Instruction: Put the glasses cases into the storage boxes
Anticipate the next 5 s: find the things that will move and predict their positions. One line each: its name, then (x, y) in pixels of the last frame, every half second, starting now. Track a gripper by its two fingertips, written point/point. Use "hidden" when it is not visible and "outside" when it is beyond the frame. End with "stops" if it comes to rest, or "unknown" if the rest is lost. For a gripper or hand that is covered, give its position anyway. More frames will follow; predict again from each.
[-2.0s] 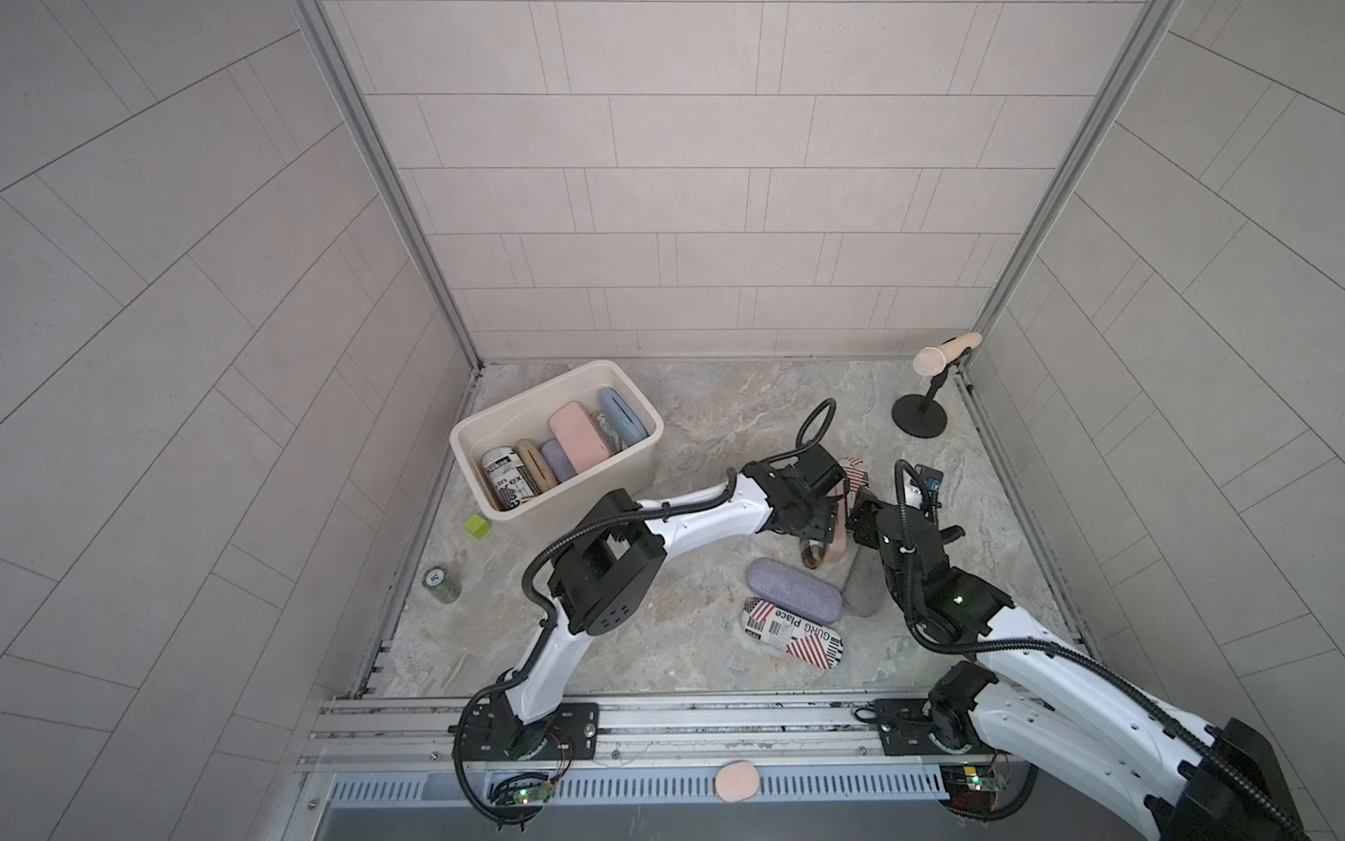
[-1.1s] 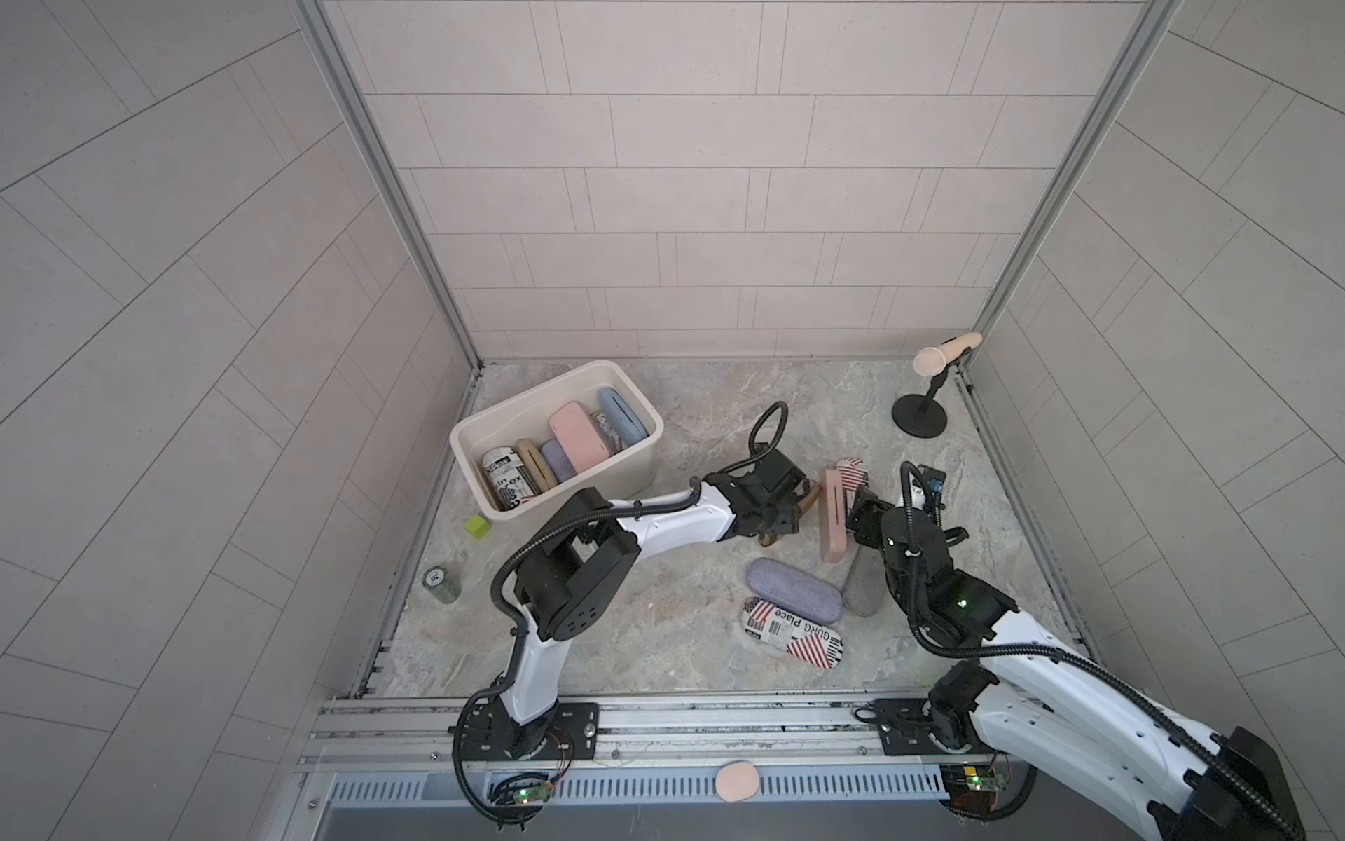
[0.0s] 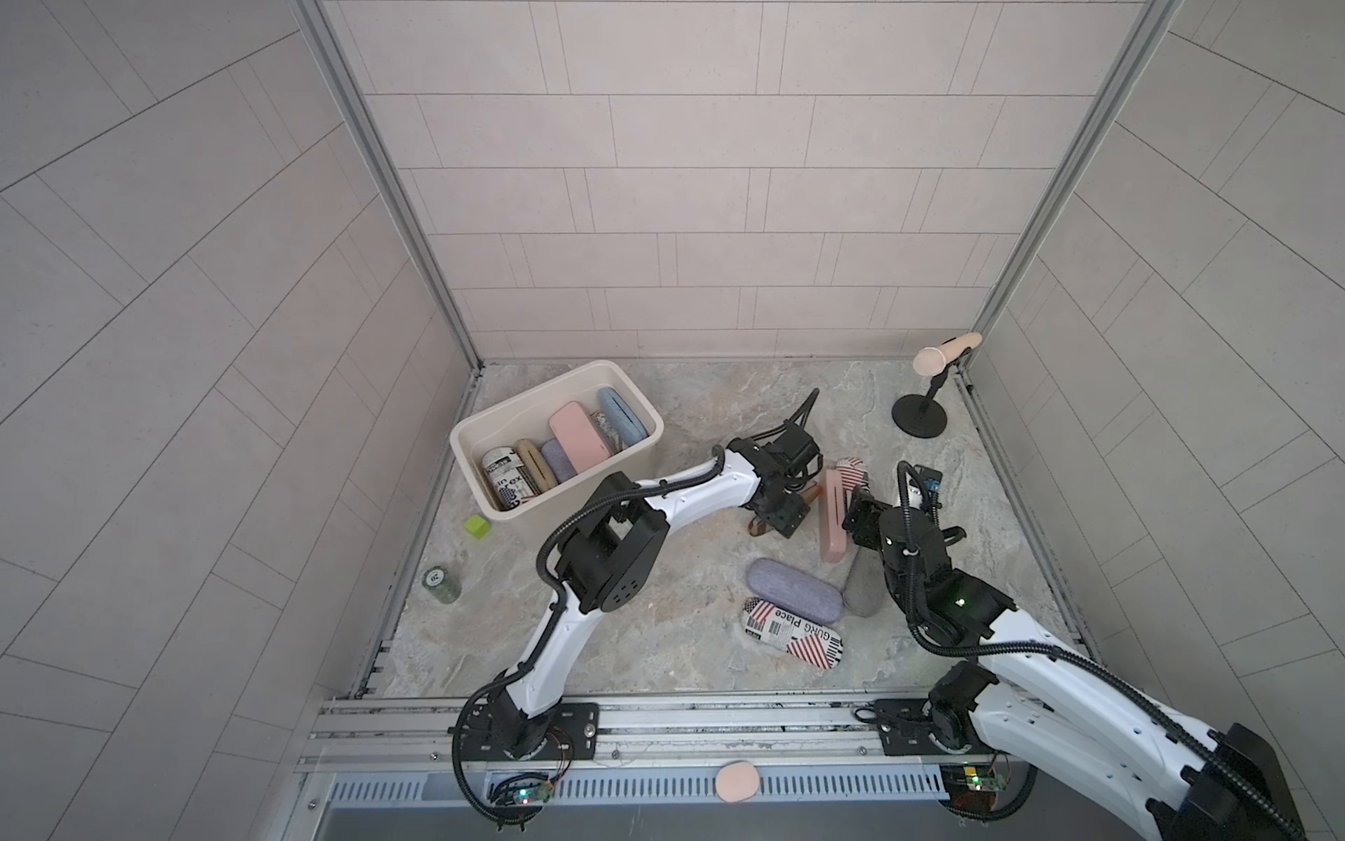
cream storage box: (559, 450) (559, 450) (559, 450) (559, 450) (559, 450) (559, 450) (559, 450) (558, 449) (595, 447) (638, 449) (669, 455)
brown plaid glasses case: (784, 509) (776, 494) (755, 460) (643, 433) (535, 455) (543, 460) hidden (551, 446) (595, 443) (637, 445) (658, 451)
left gripper: (773, 515)/(792, 532) (762, 507)/(782, 520) (738, 486)/(759, 494) (633, 458)/(657, 456) (533, 461)/(558, 450) (538, 462)/(563, 452) (603, 436)/(623, 431) (646, 421)/(665, 419) (693, 454)/(713, 453) (740, 467)/(763, 467) (770, 453)/(794, 453)
right gripper: (847, 526)/(857, 492) (847, 526)/(857, 492) (843, 526)/(853, 491) (815, 536)/(814, 497) (787, 548)/(775, 505) (792, 544)/(783, 499) (801, 539)/(796, 494) (806, 536)/(805, 492) (813, 532)/(813, 488) (824, 528)/(827, 486) (836, 524)/(844, 486)

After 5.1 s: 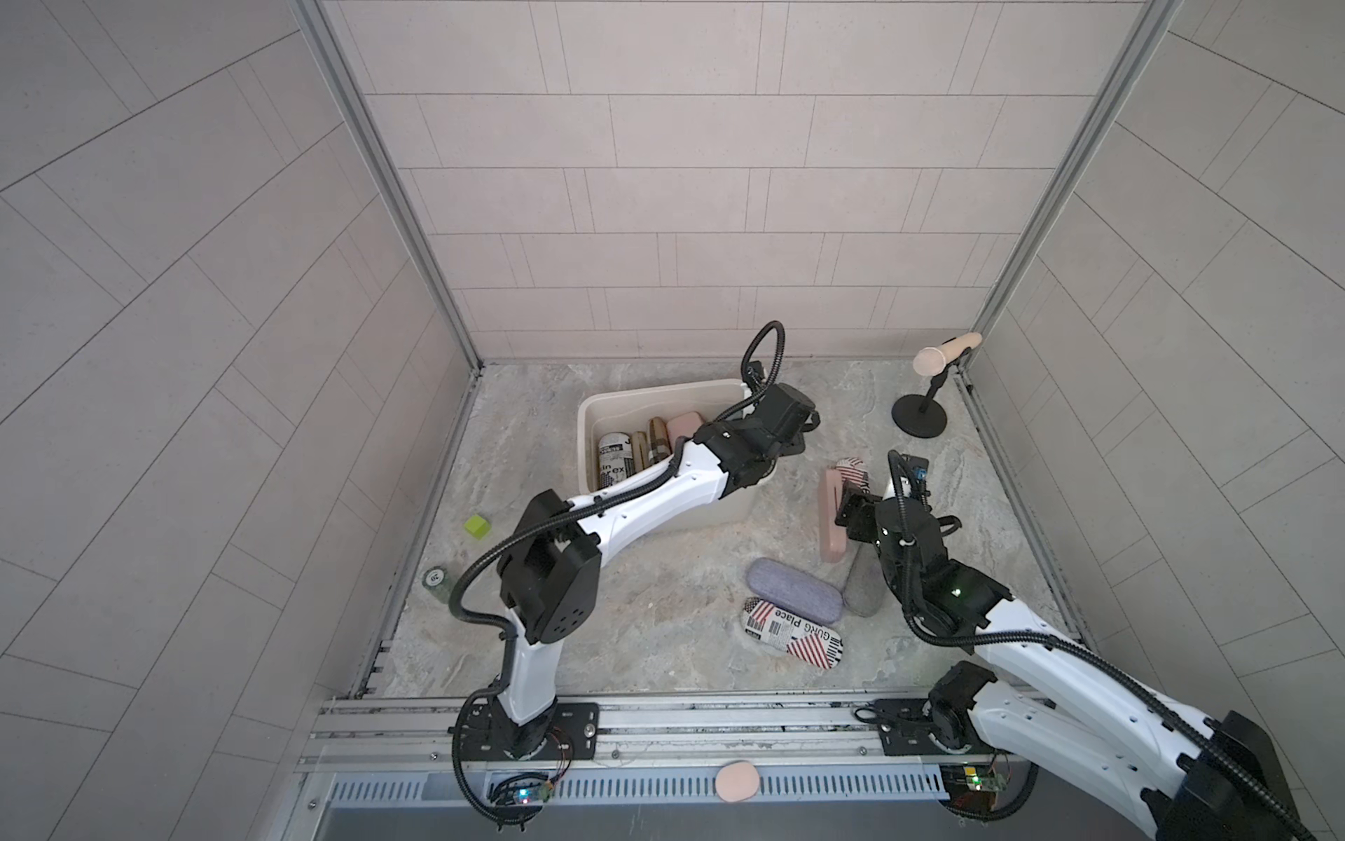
pink glasses case: (832, 513) (832, 513) (832, 513) (832, 513) (832, 513) (828, 511) (821, 507) (803, 461) hidden (601, 452) (599, 452)
left gripper: (776, 450)/(801, 450) (696, 469)/(725, 469) (771, 546)/(799, 546) (815, 570)/(843, 573) (828, 553)/(854, 558) (818, 538)/(841, 544) (803, 536)/(825, 543) (786, 506)/(808, 512) (657, 458)/(682, 459) (604, 455)/(628, 455) (607, 461)/(636, 461)
right gripper: (838, 524)/(847, 486) (847, 530)/(857, 496) (847, 523)/(857, 489) (862, 519)/(877, 486) (875, 518)/(891, 487) (878, 520)/(895, 488) (878, 521)/(897, 488) (868, 520)/(881, 483) (825, 533)/(826, 490) (814, 536)/(812, 492) (813, 536)/(811, 492)

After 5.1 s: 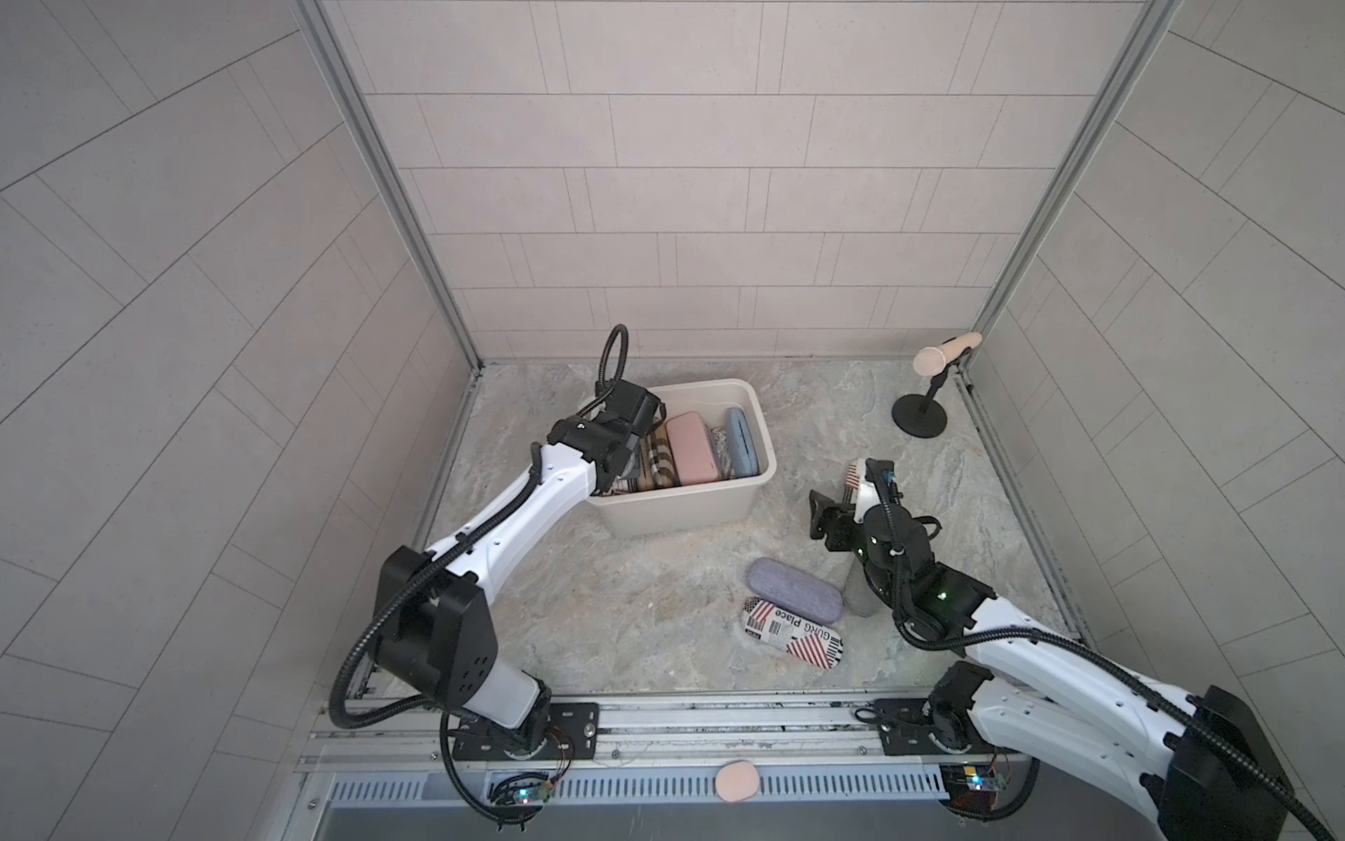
cream storage box: (675, 456) (675, 456) (675, 456) (675, 456) (675, 456) (672, 454) (661, 443) stops
brown plaid glasses case: (662, 452) (662, 452) (662, 452) (662, 452) (662, 452) (659, 450) (646, 441) stops
lavender glasses case: (794, 591) (794, 591) (794, 591) (794, 590) (786, 580) (770, 561) (776, 551) stops
left gripper: (609, 463)/(639, 463) (663, 472)/(691, 477) (729, 517)/(747, 527) (794, 582)/(784, 607) (790, 574)/(779, 600) (764, 555)/(749, 583) (726, 538)/(712, 563) (733, 507)/(721, 541) (692, 448)/(690, 489) (592, 385)/(608, 423) (549, 395)/(573, 424)
right gripper: (813, 536)/(811, 492) (819, 533)/(820, 490) (838, 526)/(846, 486) (868, 519)/(885, 486) (868, 519)/(886, 486) (867, 519)/(883, 485) (855, 518)/(868, 480) (822, 513)/(826, 475) (791, 527)/(800, 497) (771, 560)/(801, 545) (765, 561)/(796, 545)

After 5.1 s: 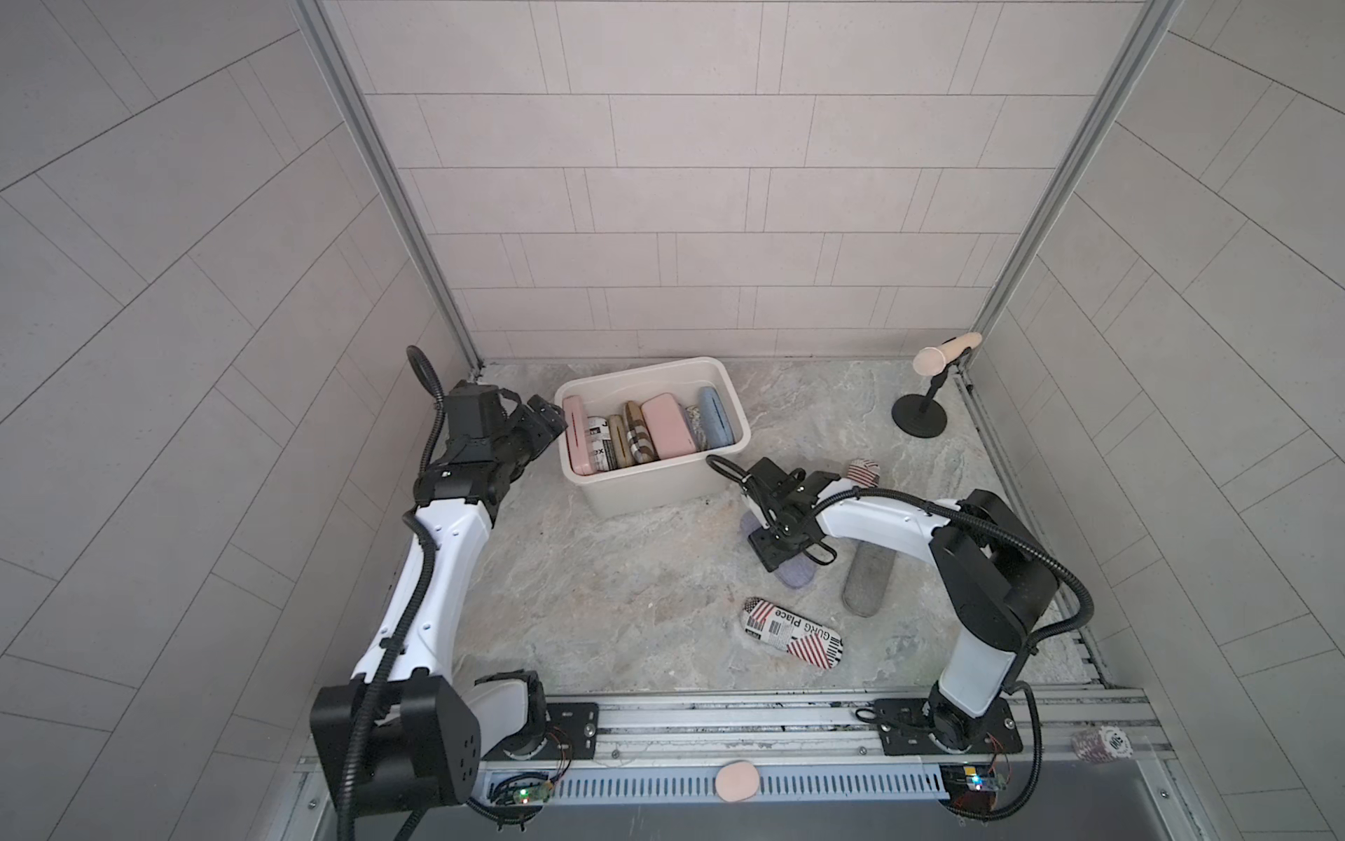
cream storage box: (654, 437) (654, 437) (654, 437) (658, 438) (667, 440) (676, 443) (688, 451) (703, 466) (715, 477) stops
brown plaid glasses case: (639, 433) (639, 433) (639, 433) (643, 434) (652, 436) (661, 438) (673, 447) (689, 463) (700, 475) stops
pink glasses case: (578, 435) (578, 435) (578, 435) (583, 436) (594, 437) (606, 439) (619, 447) (634, 462) (649, 473) (663, 472) (672, 471)
lavender glasses case: (778, 551) (783, 541) (795, 525) (803, 514) (807, 508) (811, 502) (805, 489) (788, 470) (775, 458) stops
left gripper: (538, 397)/(563, 425) (539, 413)/(560, 438) (543, 412)/(562, 439) (554, 411)/(571, 438) (570, 418)/(583, 446) (586, 425)/(595, 453) (601, 437)/(607, 465) (614, 454)/(619, 483) (624, 453)/(629, 484) (623, 403)/(632, 440) (619, 371)/(633, 412)
right gripper: (763, 561)/(794, 545) (771, 556)/(801, 540) (785, 547)/(814, 533) (792, 538)/(822, 526) (796, 534)/(826, 524) (801, 530)/(830, 521) (794, 516)/(824, 508) (776, 490)/(806, 484) (767, 470)/(792, 461) (782, 466)/(792, 440) (813, 478)/(817, 442)

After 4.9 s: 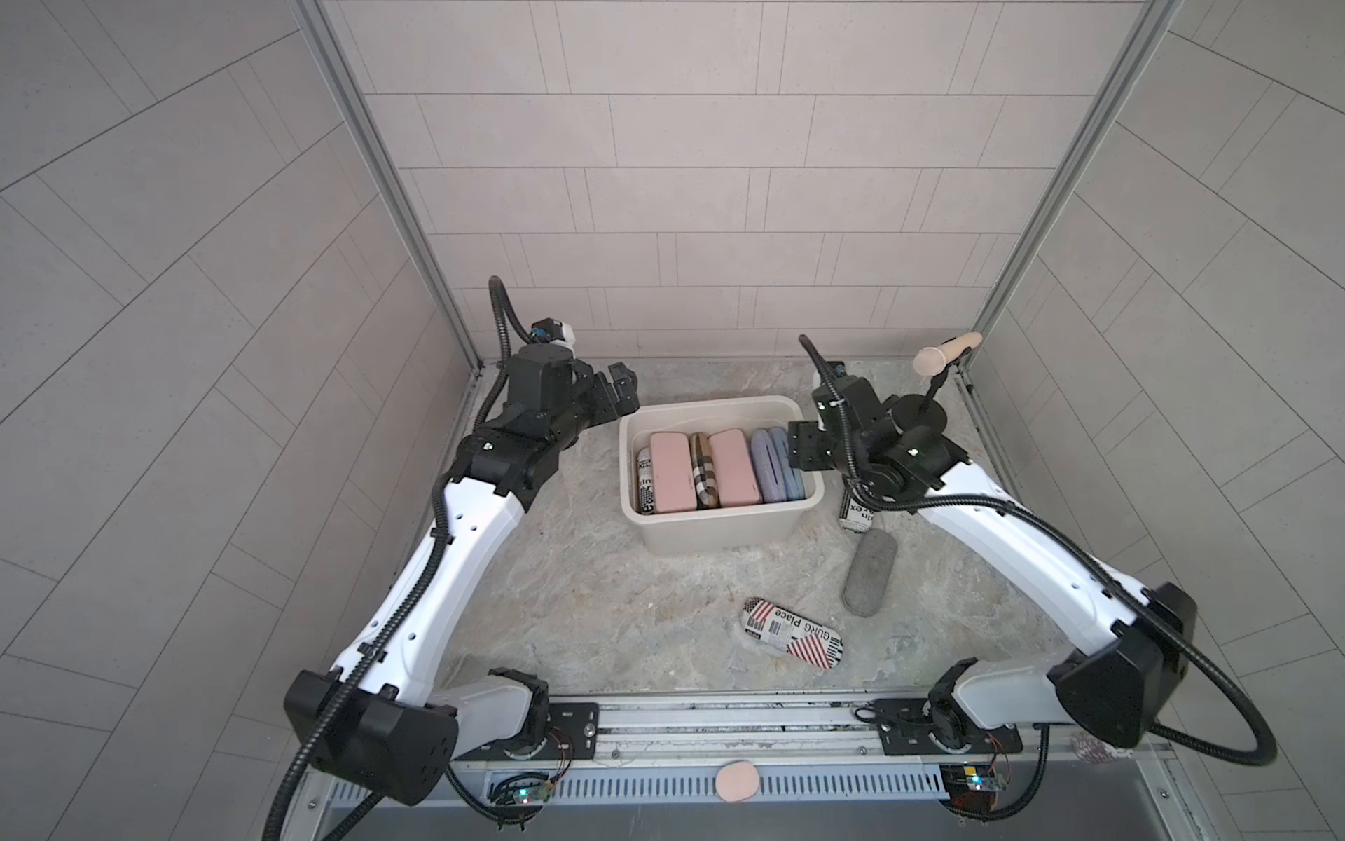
flag and newsprint glasses case: (860, 494) (860, 494) (860, 494) (860, 494) (864, 494) (862, 463) (845, 421) (763, 437) (734, 457) stops
left gripper: (622, 366)/(635, 408) (612, 387)/(628, 425) (614, 385)/(628, 423) (614, 383)/(628, 418) (612, 381)/(624, 416) (606, 379)/(619, 413) (588, 380)/(604, 414) (564, 384)/(586, 418) (557, 385)/(581, 417) (584, 380)/(597, 413) (644, 390)/(643, 426)
right gripper: (792, 463)/(792, 425) (870, 519)/(885, 490) (841, 502)/(874, 505) (838, 500)/(874, 505) (845, 500)/(881, 505) (847, 481)/(881, 484) (830, 457)/(864, 458) (752, 464)/(784, 460) (722, 465)/(753, 461) (749, 463)/(758, 434) (806, 494)/(818, 473)

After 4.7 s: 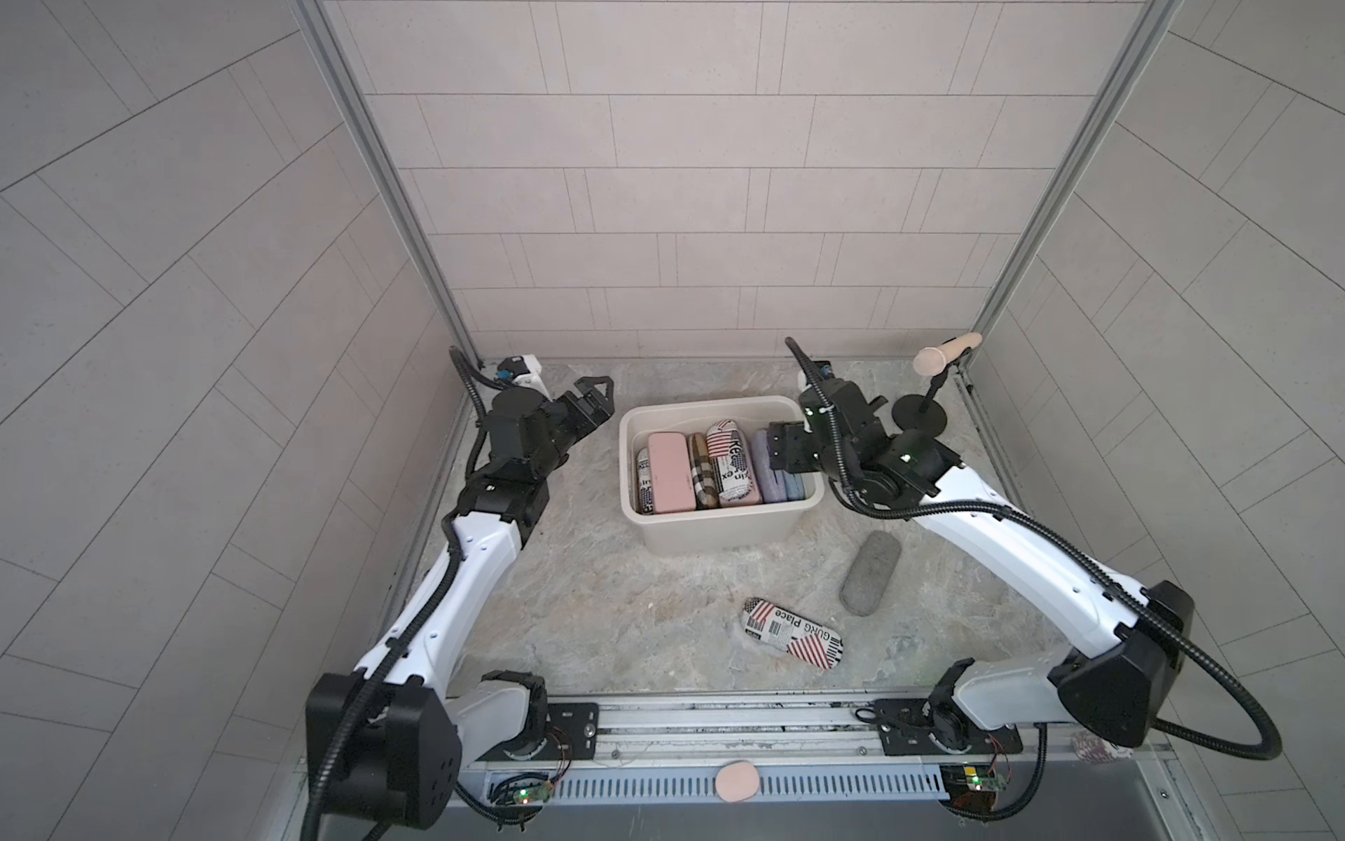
gray glasses case: (870, 572) (870, 572) (871, 572) (875, 572) (879, 554) (878, 503) (822, 462) (742, 444) (707, 456) stops
left gripper: (601, 378)/(612, 414) (673, 398)/(664, 434) (712, 411)/(694, 446) (702, 413)/(689, 446) (695, 415)/(685, 447) (653, 400)/(654, 435) (615, 388)/(625, 424) (601, 387)/(612, 420) (602, 387)/(614, 420) (608, 384)/(617, 419) (644, 390)/(644, 425)
right gripper: (773, 467)/(773, 427) (829, 513)/(848, 504) (862, 542)/(894, 552) (862, 547)/(895, 556) (863, 532)/(897, 540) (861, 484)/(896, 489) (804, 444)/(840, 446) (723, 427)/(759, 427) (696, 435)/(727, 435) (719, 447)/(738, 432) (774, 489)/(772, 450)

